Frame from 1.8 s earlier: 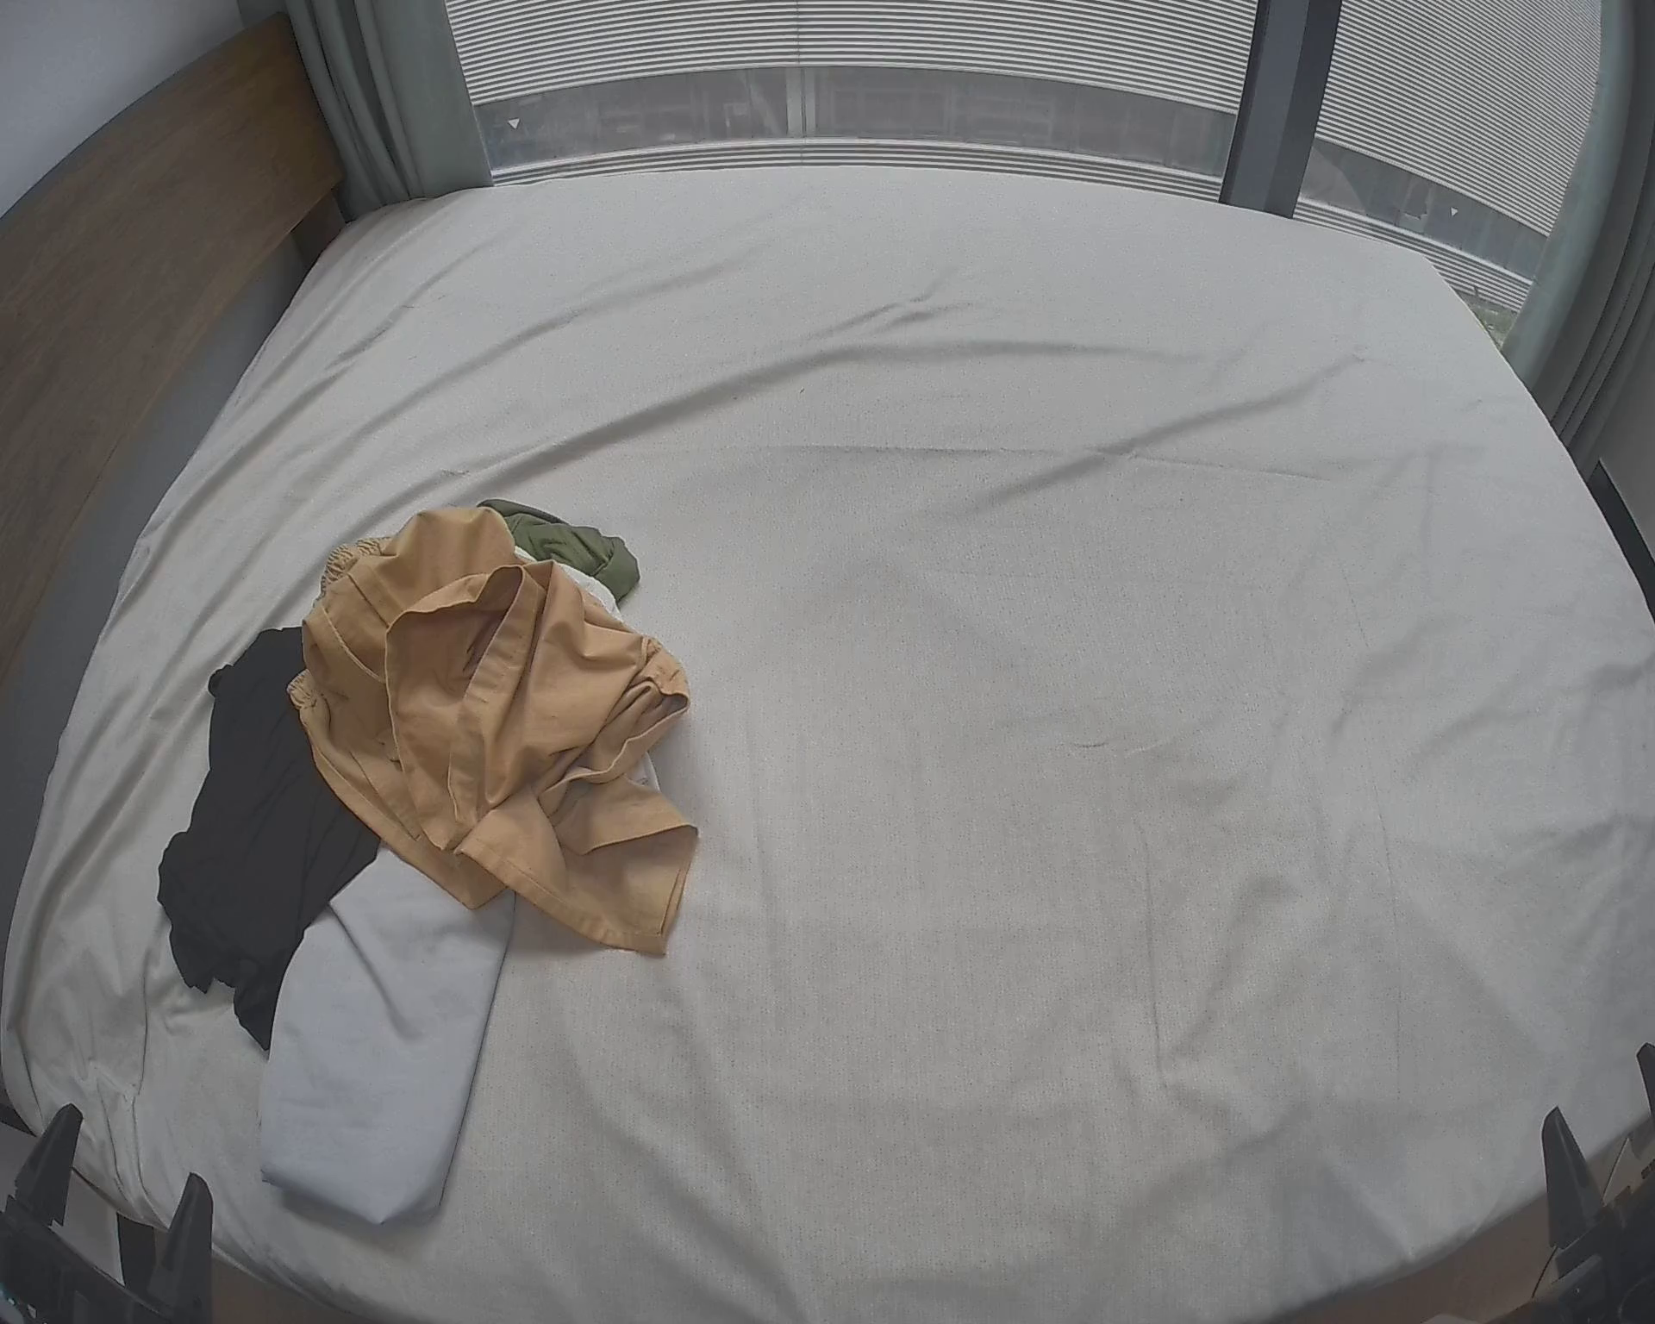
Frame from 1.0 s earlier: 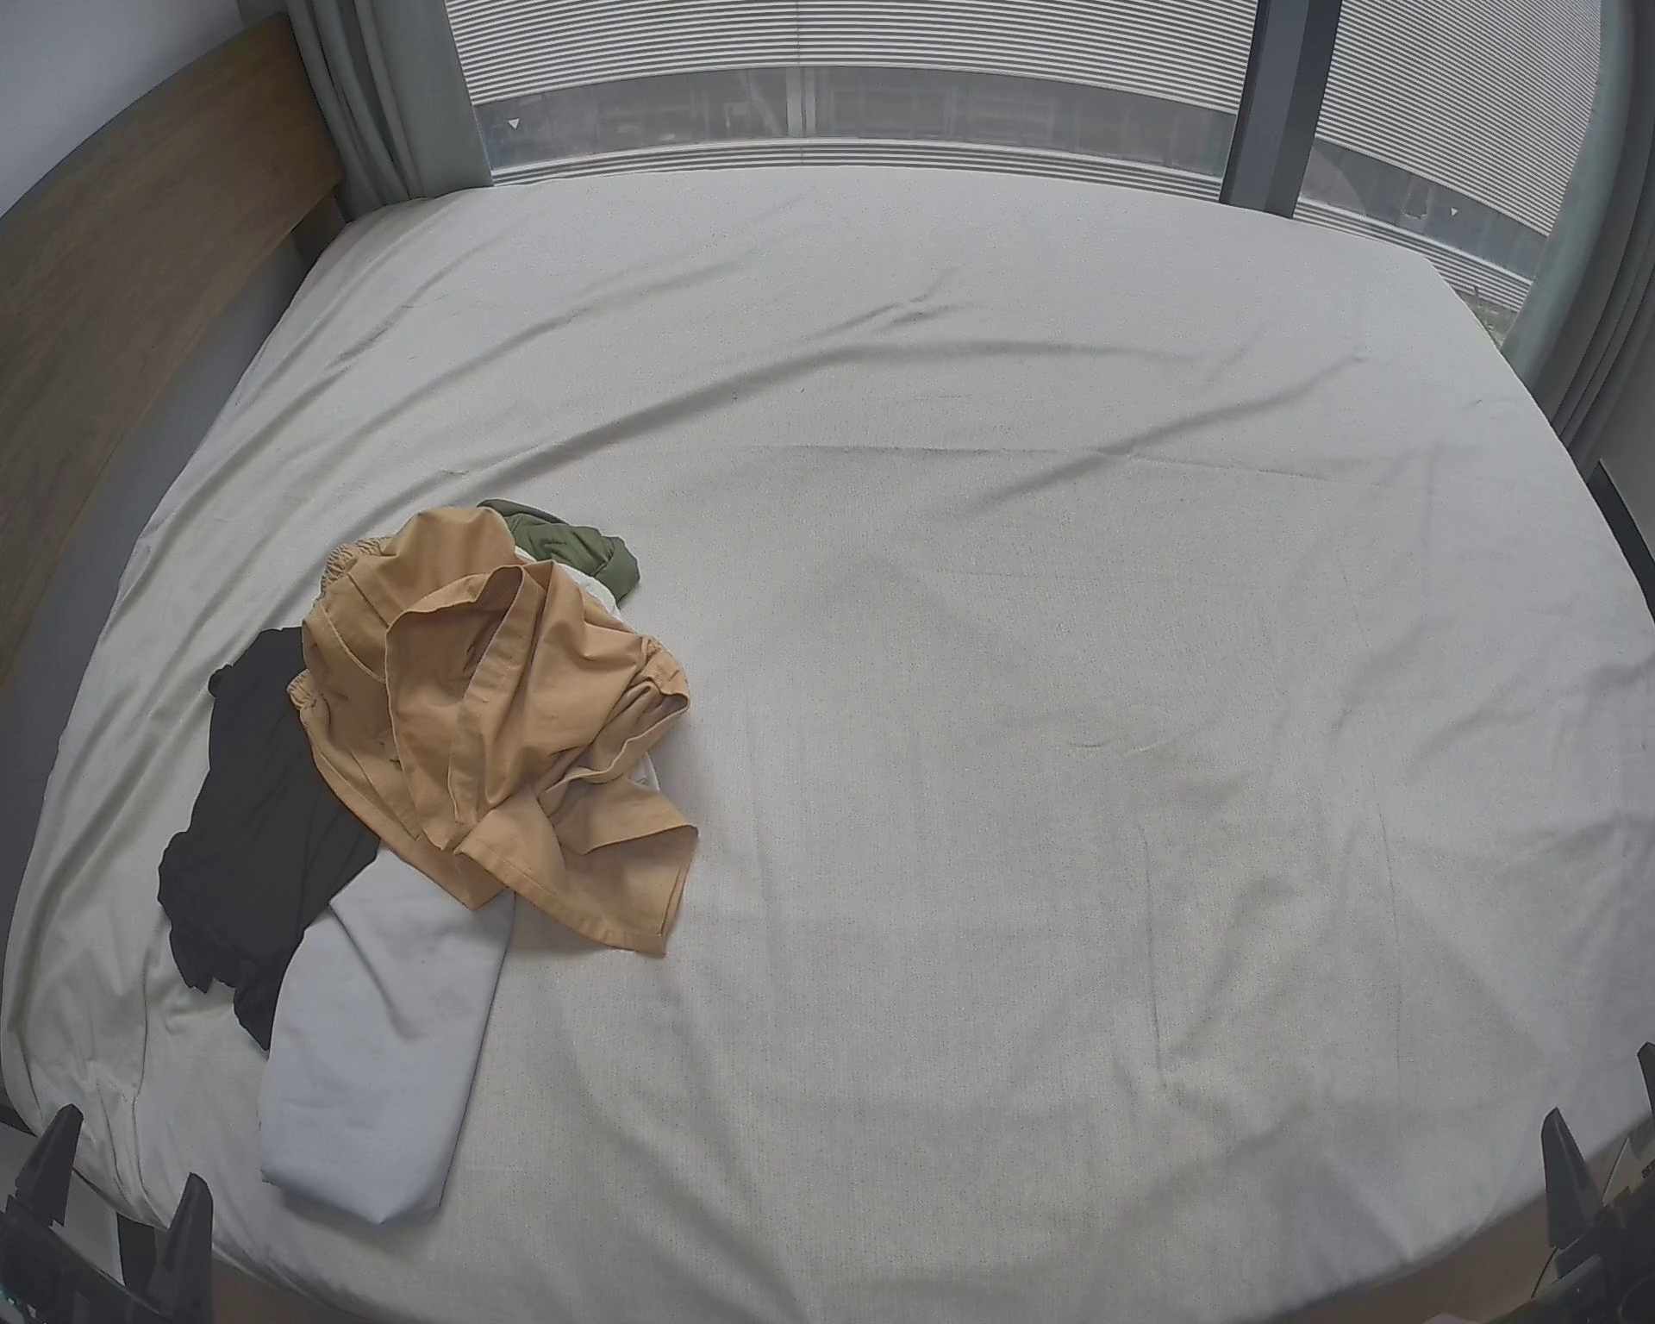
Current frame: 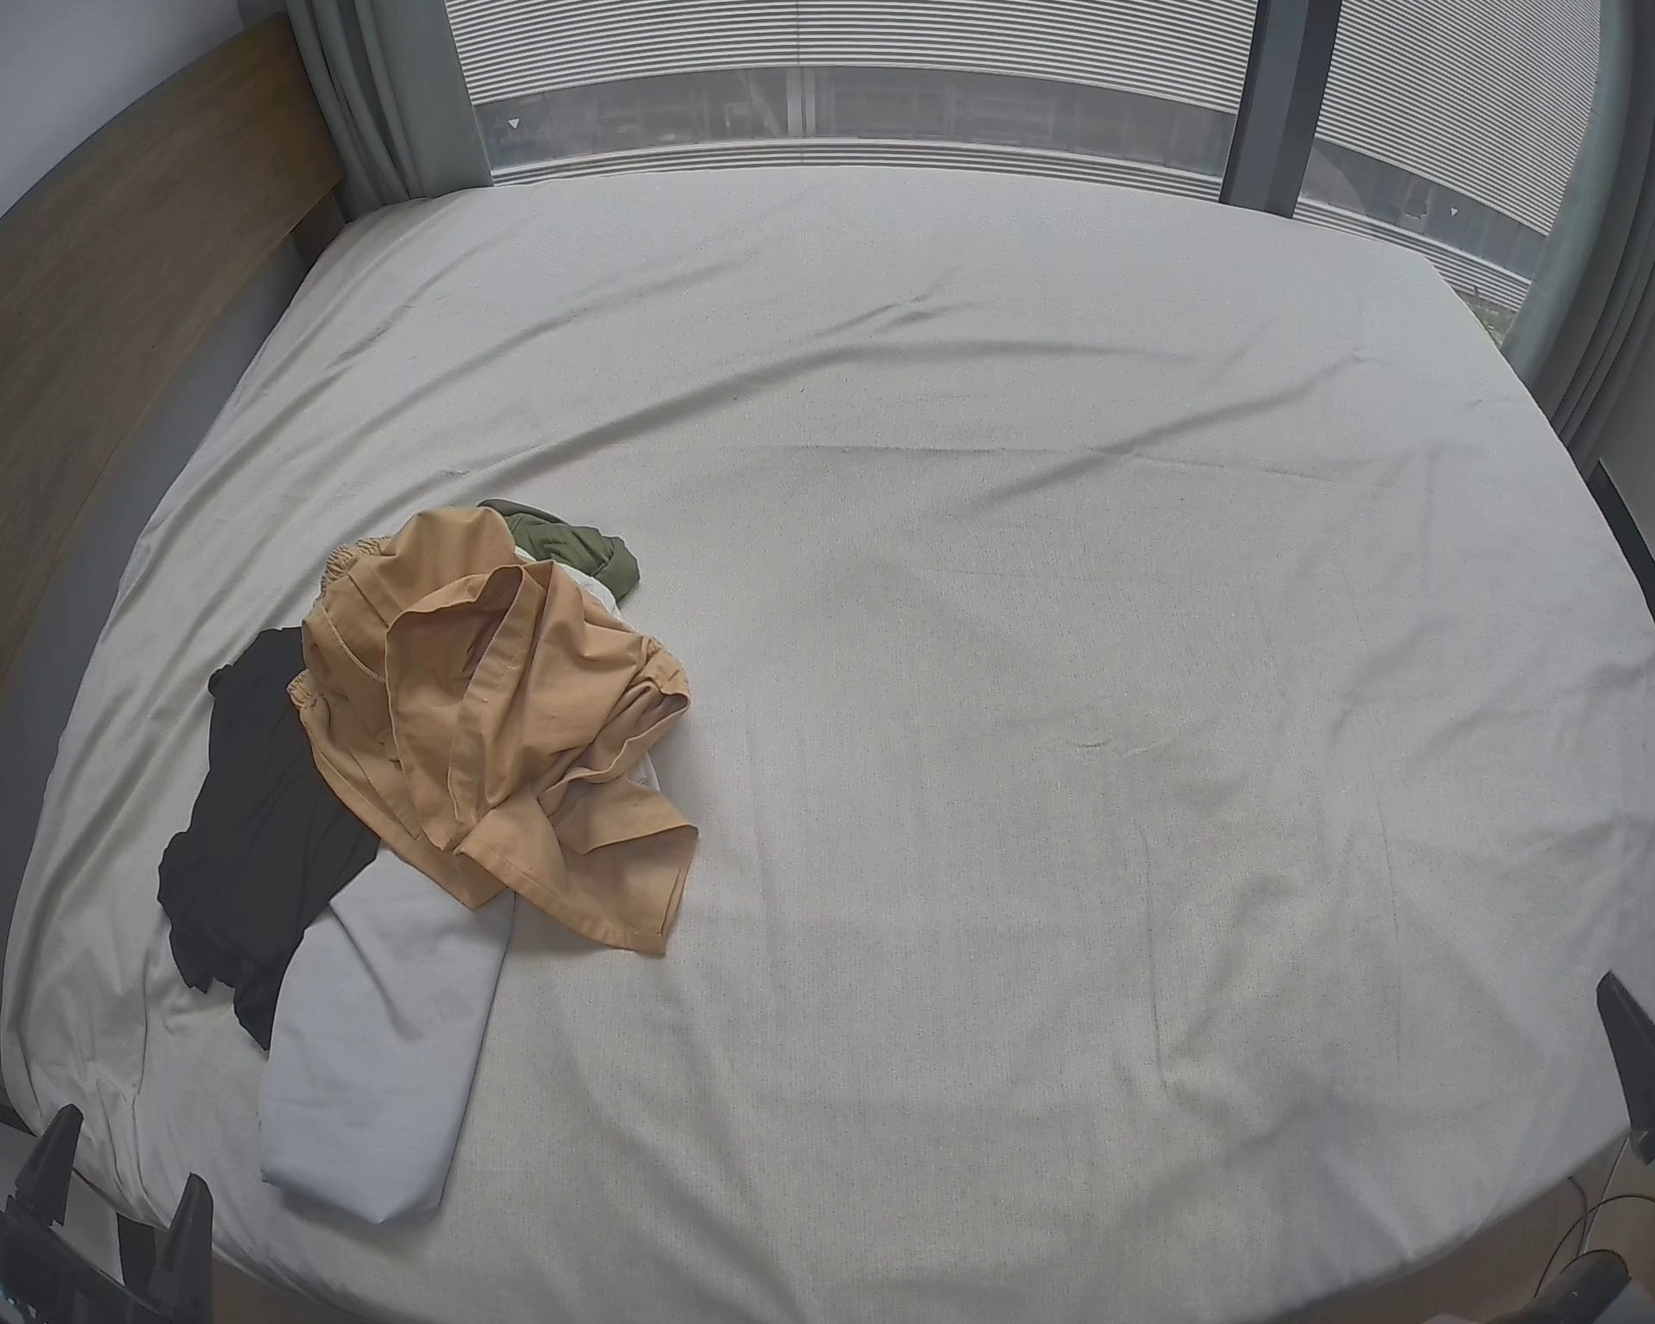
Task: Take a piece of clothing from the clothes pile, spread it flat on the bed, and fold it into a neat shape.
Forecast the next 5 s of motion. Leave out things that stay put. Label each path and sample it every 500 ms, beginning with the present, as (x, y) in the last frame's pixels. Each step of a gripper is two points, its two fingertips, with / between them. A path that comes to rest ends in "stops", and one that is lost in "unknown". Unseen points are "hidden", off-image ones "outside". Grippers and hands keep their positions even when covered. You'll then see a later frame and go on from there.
robot's right gripper: (1616, 943)/outside (1585, 760)/(1631, 750) (1420, 711)/(1477, 725) (1223, 712)/(1307, 720) (1054, 736)/(1163, 737) (889, 758)/(1016, 755) (782, 784)/(915, 776) (699, 832)/(834, 818) (649, 856)/(781, 845) (607, 881)/(735, 870) (588, 898)/(713, 895)

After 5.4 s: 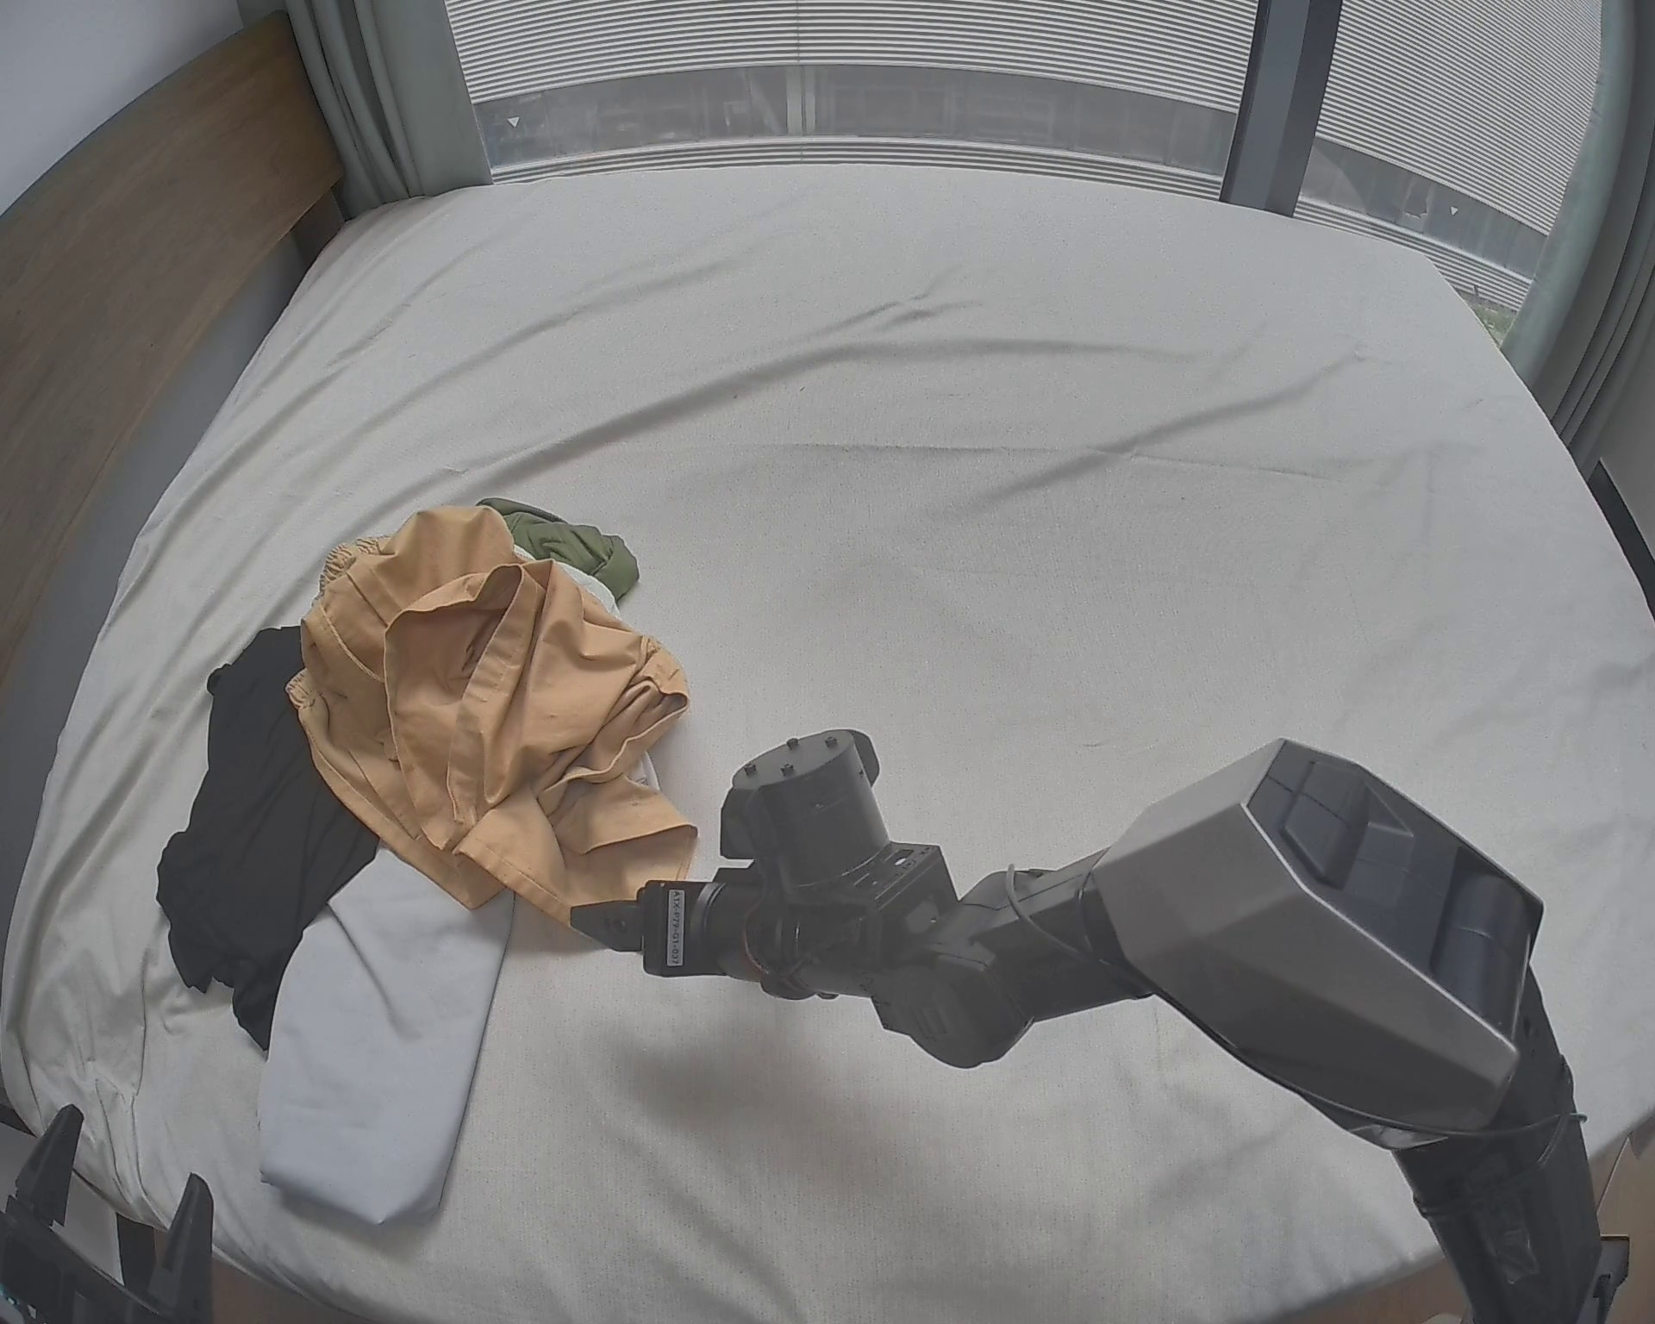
tan shorts: (496, 719) (496, 719) (496, 719) (499, 721) (515, 734) (543, 755) (574, 773) (620, 807) (671, 859) (710, 914) (745, 955)
robot's right gripper: (574, 905)/(694, 907) (558, 912)/(676, 915) (570, 915)/(661, 919) (623, 926)/(630, 926) (697, 965)/(704, 965) (753, 968)/(760, 969) (820, 996)/(827, 996) (848, 1075)/(855, 1074) (867, 1171)/(875, 1169) (933, 1222)/(940, 1219) (1000, 1246)/(1008, 1243)

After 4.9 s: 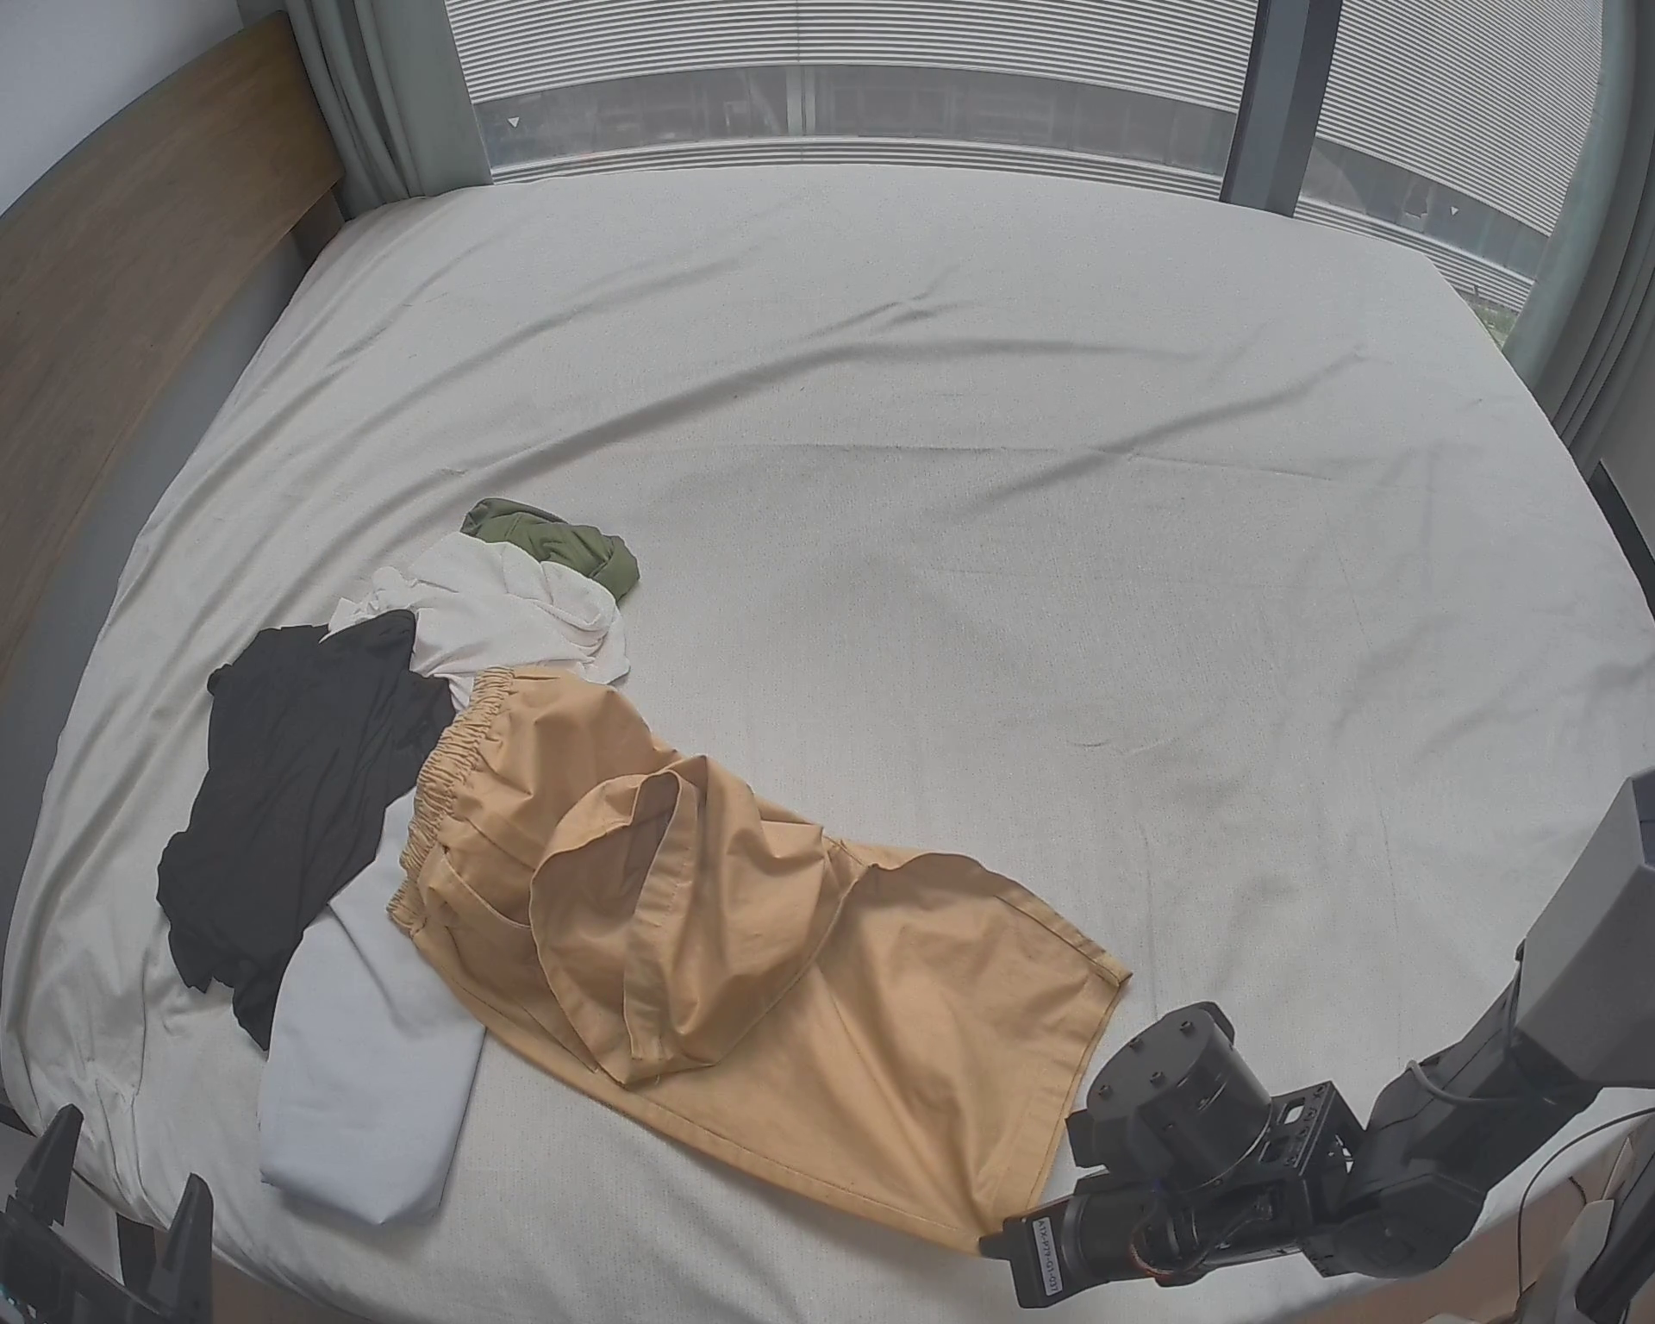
tan shorts: (740, 952) (768, 967) (797, 988) (822, 1003) (854, 1020) (874, 1033) (890, 1045) stops
robot's right gripper: (987, 1241)/(994, 1238) (1072, 1216)/(1079, 1213) (1144, 1205)/(1151, 1202) (1207, 1180)/(1213, 1178) (1254, 1173)/(1260, 1170) (1290, 1185)/(1296, 1183) (1286, 1171)/(1292, 1169) (1249, 1165)/(1320, 1141) (1217, 1089)/(1307, 1042) (1061, 998)/(1161, 948) (908, 1017)/(1024, 955)

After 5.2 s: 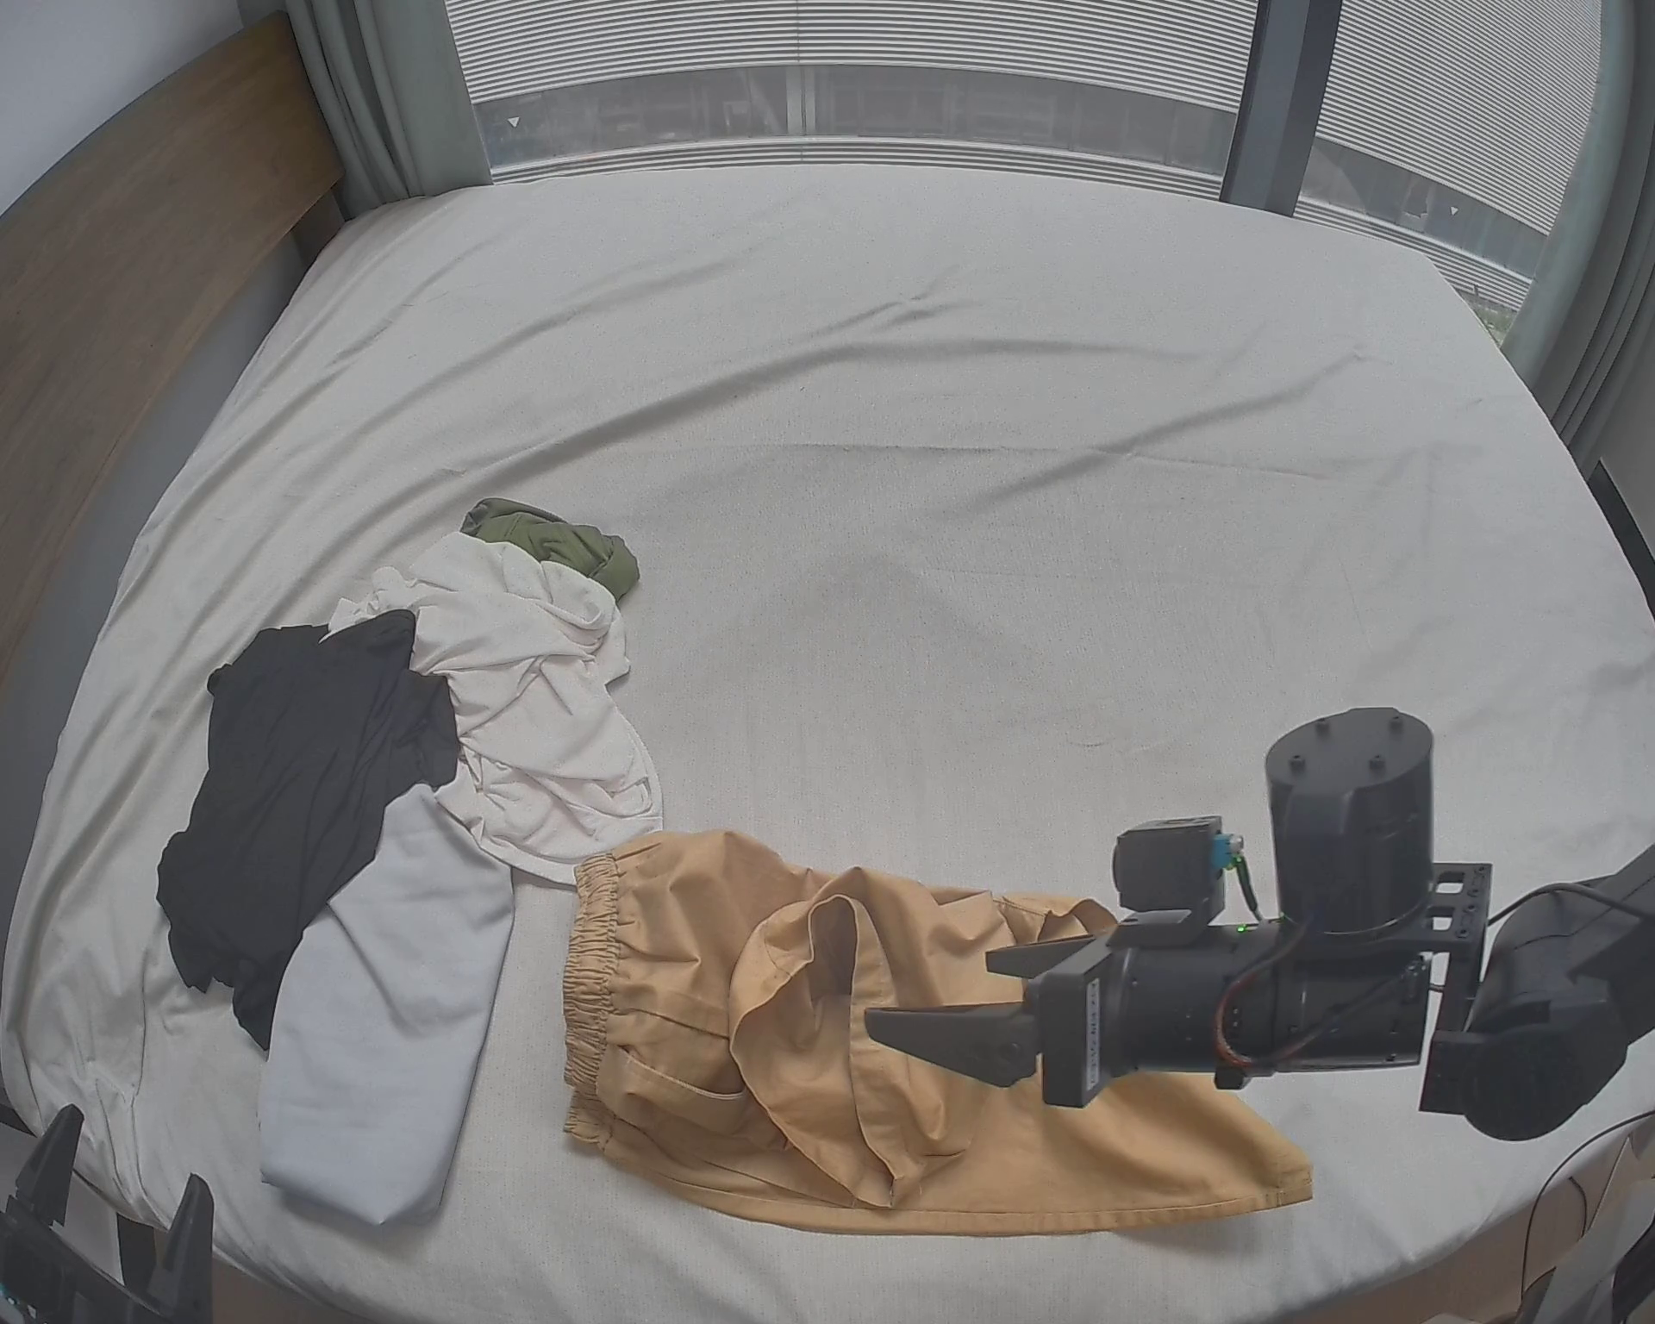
robot's right gripper: (854, 1008)/(977, 949) (741, 1040)/(869, 984) (705, 1054)/(830, 1002) (693, 1015)/(819, 980) (722, 969)/(810, 958) (784, 974)/(790, 974) (962, 944)/(967, 944) (1092, 900)/(1096, 900) (1114, 1005)/(1117, 1005) (1056, 989)/(1076, 984) (987, 1001)/(1054, 985)

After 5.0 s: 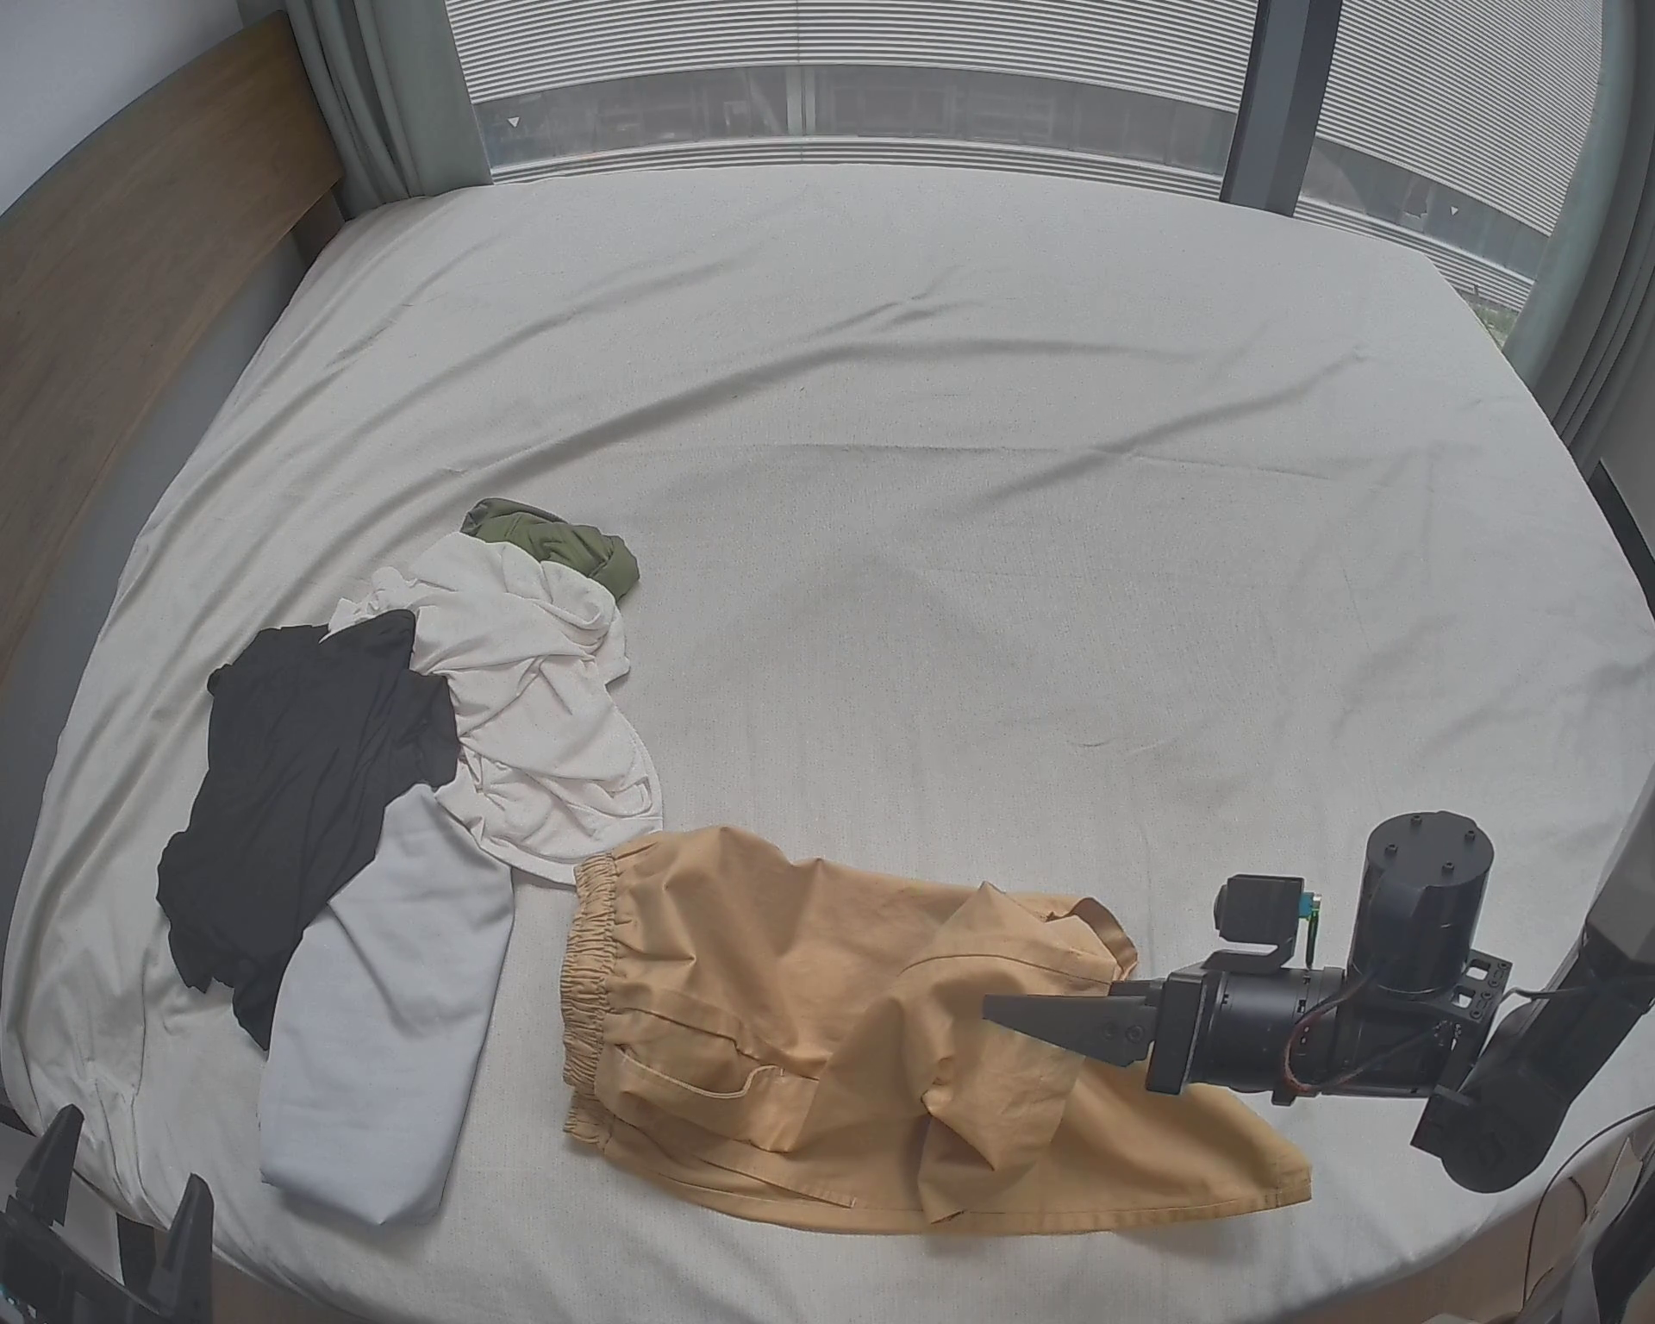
robot's left gripper: (77, 1108)/(194, 1178) (77, 1108)/(194, 1178) (77, 1108)/(194, 1178) (77, 1108)/(194, 1178) (77, 1108)/(194, 1177) (77, 1108)/(194, 1178) (79, 1106)/(202, 1184) (78, 1105)/(202, 1185) (54, 1083)/(175, 1165) outside (144, 654)/(177, 678)
robot's right gripper: (987, 1001)/(1054, 985) (1007, 1036)/(1071, 1008) (983, 1008)/(1048, 983) (932, 975)/(1004, 955) (923, 963)/(977, 950) (952, 928)/(955, 927) (1008, 909)/(1011, 909) (1090, 841)/(1091, 841) (1119, 821)/(1121, 821) (1123, 817)/(1125, 817) (1142, 801)/(1144, 802)

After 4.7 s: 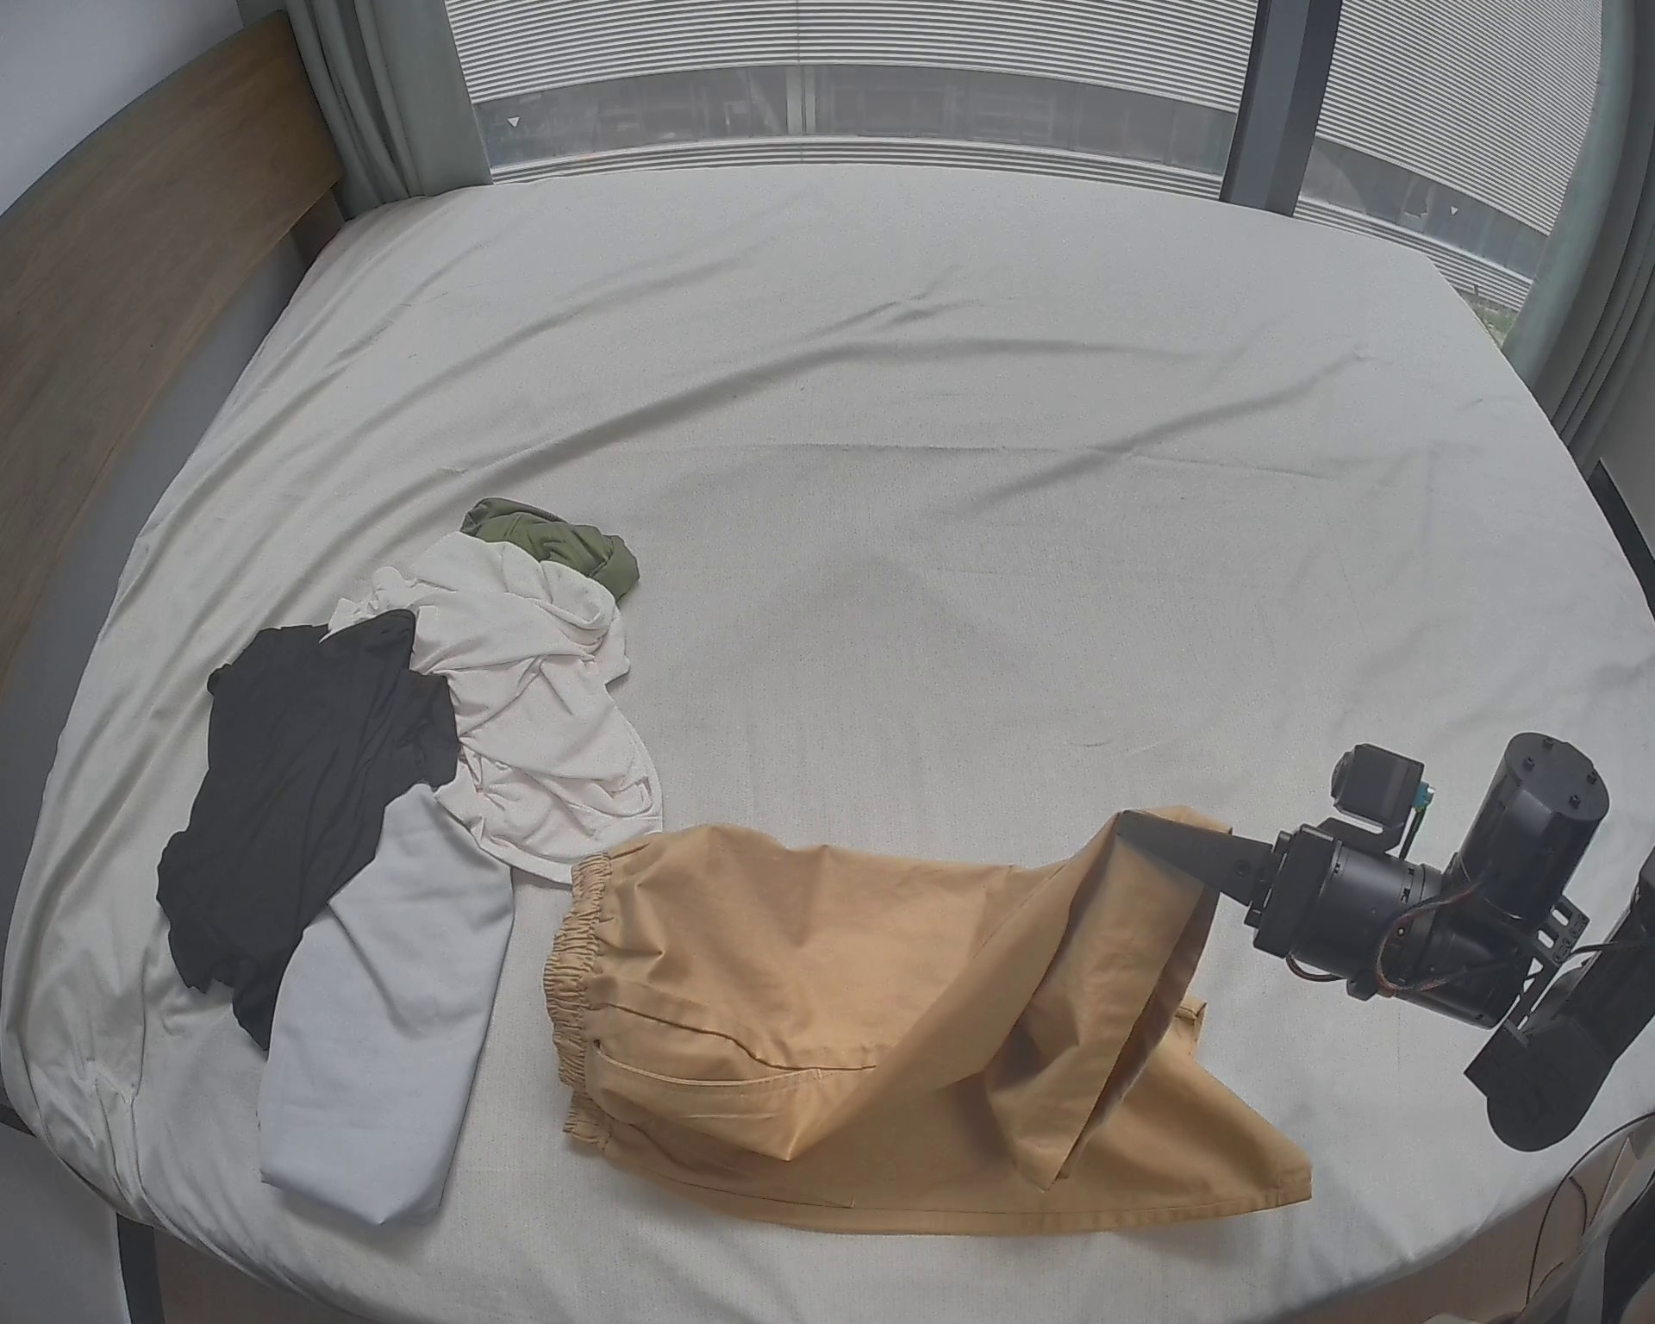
tan shorts: (910, 1029) (915, 1024) (926, 1011) (939, 1001) stops
robot's left gripper: outside (230, 699)/(289, 723) (361, 826)/(444, 859) (409, 917)/(487, 943) (448, 950)/(526, 973) (494, 975)/(571, 998) (533, 1015)/(608, 1029) (579, 986)/(650, 1008) (614, 1036)/(685, 1053) (661, 1027)/(730, 1042) (685, 1026)/(758, 1051)
robot's right gripper: (1129, 814)/(1130, 815) (1159, 803)/(1160, 803) (1219, 752)/(1220, 753) (1245, 727)/(1246, 728) (1243, 729)/(1244, 731) (1239, 735)/(1239, 736) (1236, 738)/(1237, 740) (1231, 742)/(1232, 743) (1230, 744)/(1230, 746) (1226, 748)/(1227, 750) (1220, 755)/(1220, 756)

